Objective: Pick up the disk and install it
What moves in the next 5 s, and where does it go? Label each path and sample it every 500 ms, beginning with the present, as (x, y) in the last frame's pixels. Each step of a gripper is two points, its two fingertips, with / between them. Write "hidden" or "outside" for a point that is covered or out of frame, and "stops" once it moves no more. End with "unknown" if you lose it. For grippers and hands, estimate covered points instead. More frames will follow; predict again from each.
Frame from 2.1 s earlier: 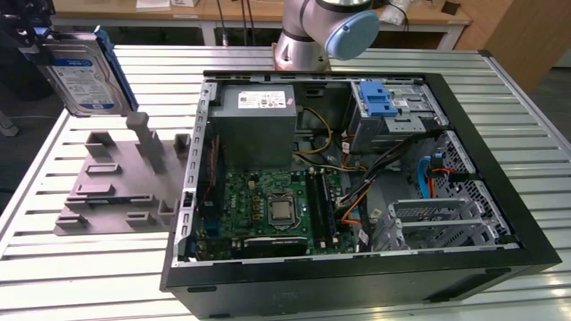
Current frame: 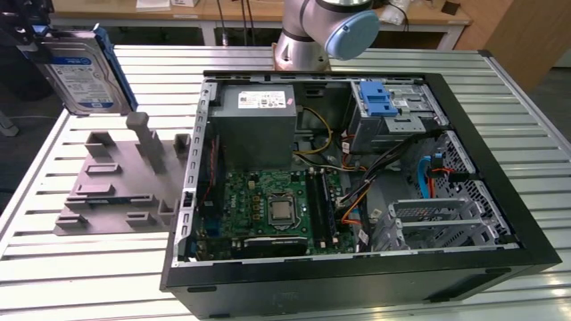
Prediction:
hard disk in blue caddy: (83, 72) (83, 71) (82, 70) (82, 69) (81, 67) (80, 66) (78, 63) (76, 59) (72, 53) (69, 48) (66, 43)
black two-finger gripper: (41, 60)/(47, 49) (40, 59)/(47, 48) (40, 58)/(46, 47) (39, 56)/(45, 46) (38, 55)/(44, 44) (37, 53)/(43, 43) (35, 50)/(41, 40) (32, 46)/(38, 35) (26, 38)/(32, 27) (21, 32)/(28, 21) (18, 26)/(25, 16)

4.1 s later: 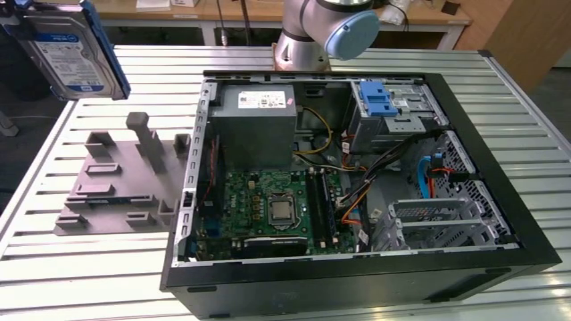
hard disk in blue caddy: (71, 52) (68, 47) (66, 42) (64, 39) (63, 40) (61, 40) (57, 39) (52, 33) (48, 34) (44, 39) (46, 40)
black two-finger gripper: (25, 37)/(31, 26) (21, 31)/(28, 20) (17, 25)/(24, 15) (15, 22)/(22, 12) (14, 23)/(21, 12) (11, 23)/(18, 12) (6, 21)/(13, 11) (2, 14)/(8, 4) outside outside outside

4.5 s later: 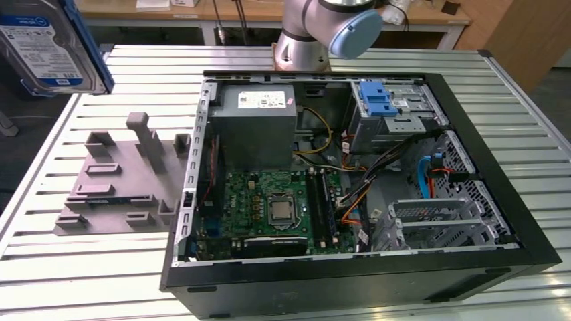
hard disk in blue caddy: (44, 39) (46, 40) (49, 41) (49, 41) (50, 41) (52, 41) (54, 41) (56, 41) (58, 41) stops
black two-finger gripper: outside outside (0, 22)/(4, 12) (0, 22)/(4, 12) (0, 22)/(5, 12) (1, 22)/(8, 12) (2, 22)/(9, 12) (3, 23)/(10, 12) (5, 23)/(12, 12) stops

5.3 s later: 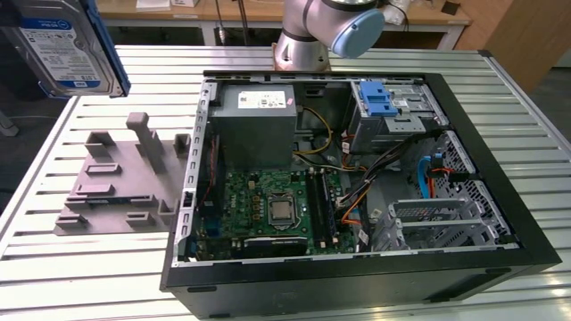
hard disk in blue caddy: (62, 41) (64, 41) (66, 42) (68, 44) (70, 46) (72, 49) (74, 52) (79, 54) (87, 54) stops
black two-finger gripper: (9, 23)/(16, 12) (11, 23)/(18, 12) (13, 24)/(20, 13) (15, 26)/(22, 16) (17, 29)/(24, 18) (19, 31)/(26, 20) (22, 33)/(29, 23) (27, 35)/(34, 24) (37, 35)/(44, 24) stops

